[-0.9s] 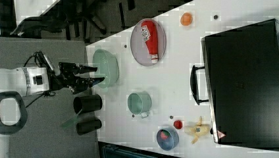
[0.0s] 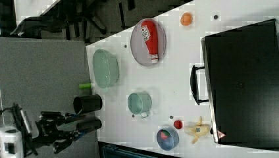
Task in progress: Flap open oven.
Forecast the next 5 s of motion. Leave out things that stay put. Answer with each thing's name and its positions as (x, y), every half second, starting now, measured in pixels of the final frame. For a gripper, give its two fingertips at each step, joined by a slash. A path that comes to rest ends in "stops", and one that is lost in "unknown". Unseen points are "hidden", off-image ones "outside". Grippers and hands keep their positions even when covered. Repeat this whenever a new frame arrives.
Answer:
blue oven door with black handle: (205, 84) (205, 84) (205, 84) (205, 84) (205, 84) (205, 84) (204, 84) (201, 84) (198, 84) stops
black robot gripper: (85, 117)/(87, 132) (114, 106)/(116, 117) (143, 96)/(145, 102) (172, 86)/(174, 87) (188, 85)/(191, 84) (201, 84)/(205, 83) (200, 83)/(205, 82) (194, 82)/(198, 81) (187, 82)/(190, 82) (187, 84)/(190, 84) (187, 86)/(189, 85)

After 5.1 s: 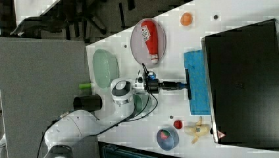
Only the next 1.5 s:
black robot gripper: (186, 86)/(188, 86) (165, 78)/(167, 77) (145, 72)/(148, 72) (128, 69)/(130, 73)

